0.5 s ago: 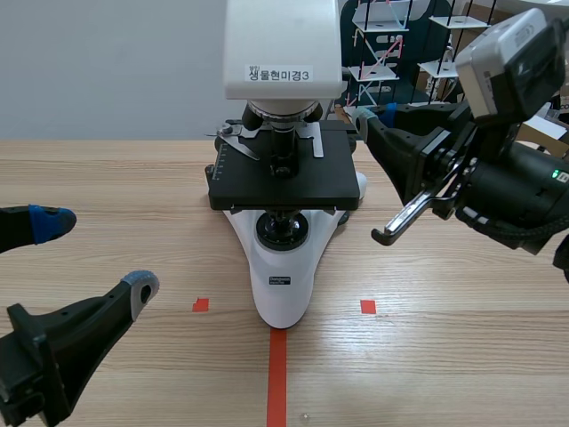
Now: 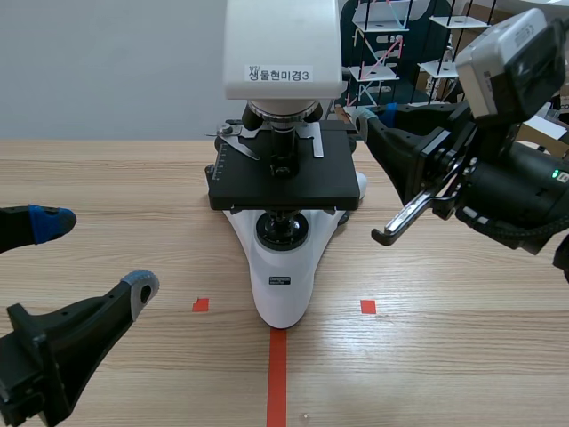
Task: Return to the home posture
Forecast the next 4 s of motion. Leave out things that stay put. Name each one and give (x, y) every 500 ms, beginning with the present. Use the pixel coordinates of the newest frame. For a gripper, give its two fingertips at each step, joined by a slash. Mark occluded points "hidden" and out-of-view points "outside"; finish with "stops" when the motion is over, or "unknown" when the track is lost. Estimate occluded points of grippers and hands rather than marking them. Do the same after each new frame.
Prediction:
right gripper: (366, 113)/(357, 115) (405, 142)/(363, 171) (445, 172)/(369, 227) (503, 230)/(418, 294) (516, 242)/(429, 302) (517, 239)/(430, 297) (518, 236)/(431, 292) stops

